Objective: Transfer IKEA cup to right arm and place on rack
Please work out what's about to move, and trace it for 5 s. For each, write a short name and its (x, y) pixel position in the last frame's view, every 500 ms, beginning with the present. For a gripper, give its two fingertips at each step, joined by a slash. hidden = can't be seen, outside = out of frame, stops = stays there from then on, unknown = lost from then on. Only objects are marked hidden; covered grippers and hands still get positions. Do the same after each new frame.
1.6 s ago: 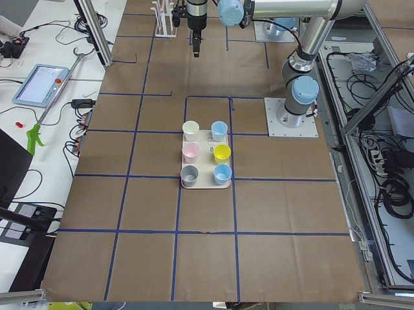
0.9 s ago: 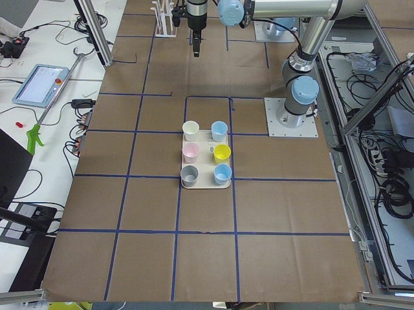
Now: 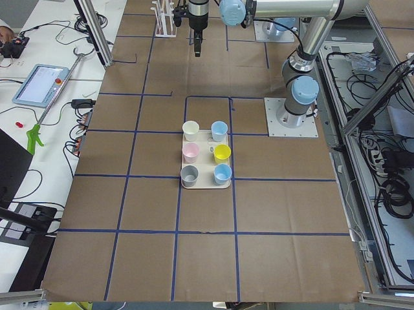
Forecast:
cream cup: (191, 131) (191, 131) (191, 131) (191, 131) (191, 131) (191, 131) (191, 131) (190, 129) (189, 126) (186, 120) (174, 102)
robot's left gripper: (198, 57)/(199, 44) (196, 62)/(198, 49) (196, 85)/(198, 70) (194, 95)/(196, 79) (190, 110)/(192, 94) (191, 124)/(192, 109) (191, 131)/(193, 116) (191, 130)/(192, 121) (190, 125)/(190, 124) (189, 113)/(189, 113) (176, 94)/(176, 93)
robot's right gripper: outside outside outside outside outside outside outside outside/(190, 2) outside/(191, 6) outside/(190, 10) outside/(194, 12)

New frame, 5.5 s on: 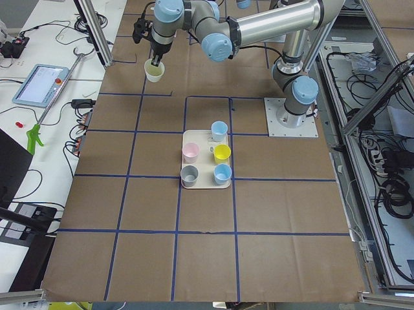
cream cup: (154, 71) (147, 39) (162, 37) (177, 36) (180, 31) (183, 26) stops
robot's left gripper: (157, 64)/(157, 63) (150, 33)/(150, 32) (169, 31)/(170, 31) (184, 33)/(184, 32) (187, 28)/(188, 27) (191, 24)/(191, 23) stops
robot's right gripper: outside/(198, 12) outside/(198, 13) outside/(198, 13) outside/(198, 13) outside/(198, 14) (192, 5)/(199, 20) (187, 7)/(195, 22) (182, 12)/(190, 26) (177, 14)/(186, 28) (174, 17)/(183, 31) (174, 20)/(183, 33)

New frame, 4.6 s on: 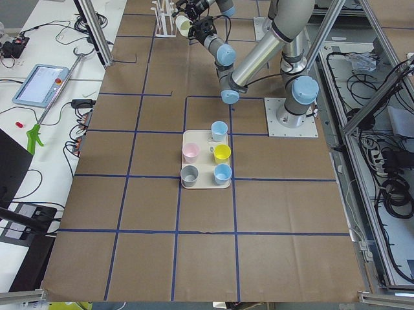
cream cup: (184, 26) (184, 26) (184, 26) (184, 25) (184, 25) (183, 25) (178, 19) (174, 13) hidden hidden hidden
robot's left gripper: (191, 23)/(191, 23) (191, 23)/(191, 23) (191, 23)/(192, 23) (188, 24)/(192, 22) (182, 30)/(193, 22) (175, 40)/(189, 29) (167, 46)/(180, 34) (145, 53)/(154, 37) (147, 60)/(150, 44) (176, 57)/(176, 43) (191, 55)/(191, 42)
robot's right gripper: (173, 18)/(183, 32) (174, 20)/(183, 33) (174, 23)/(181, 33) (174, 24)/(181, 33) (174, 24)/(181, 33) (173, 24)/(179, 33) (172, 21)/(178, 30) (165, 11)/(170, 19) (158, 1)/(161, 6) outside outside

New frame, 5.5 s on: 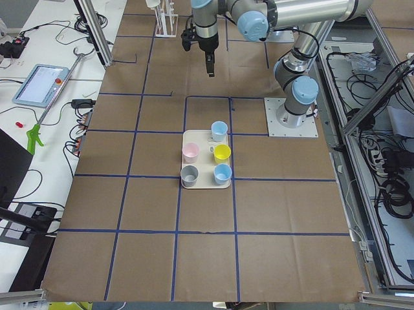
cream cup: (153, 0) (153, 2) (154, 9) (155, 14) stops
light blue cup: (219, 131) (219, 131) (219, 131) (219, 131) (217, 132) (216, 132) (207, 125) (187, 105) (156, 74) (157, 58) (161, 44)
robot's left gripper: (212, 77)/(213, 62) (222, 105)/(222, 90) (222, 117)/(222, 103) (219, 128)/(220, 114) (219, 132)/(219, 120) (217, 129)/(217, 125) (211, 119)/(211, 119) (188, 102)/(188, 101) (158, 67)/(158, 66) (148, 39)/(148, 38) (161, 31)/(161, 30)
robot's right gripper: outside (145, 1)/outside (147, 5)/(148, 1) (148, 5)/outside outside outside outside outside outside outside/(188, 0) outside/(192, 6)

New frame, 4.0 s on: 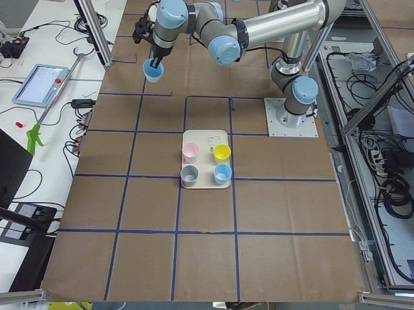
light blue cup: (153, 71) (157, 57) (161, 43) (165, 32) (171, 27) (176, 22) stops
robot's left gripper: (156, 63)/(156, 63) (148, 37)/(148, 37) (162, 30)/(163, 30) (174, 28)/(174, 28) (181, 22)/(182, 21) (186, 18)/(186, 18) stops
robot's right gripper: outside outside/(188, 1) outside/(192, 6) outside/(191, 5) outside/(192, 12) (184, 4)/(192, 19) (180, 6)/(189, 21) (176, 9)/(185, 24) (174, 11)/(184, 26) (173, 13)/(182, 28) (172, 15)/(182, 29)

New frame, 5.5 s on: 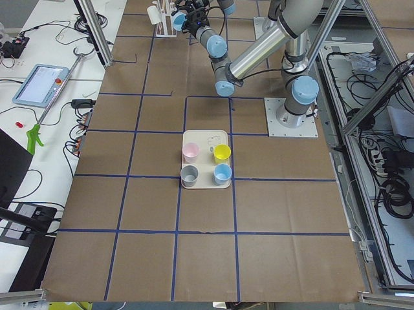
light blue cup: (179, 21) (179, 20) (173, 14) (167, 7) (162, 1) hidden hidden hidden hidden hidden (158, 2)
robot's left gripper: (186, 18)/(187, 17) (182, 20)/(188, 16) (176, 26)/(191, 17) (169, 35)/(182, 23) (147, 49)/(155, 33) (155, 49)/(158, 32) (180, 58)/(180, 43) (189, 61)/(189, 49) (190, 56)/(190, 43) stops
robot's right gripper: (173, 17)/(180, 28) (173, 17)/(180, 28) (172, 16)/(179, 28) (164, 6)/(170, 17) outside/(160, 2) outside outside outside outside outside outside

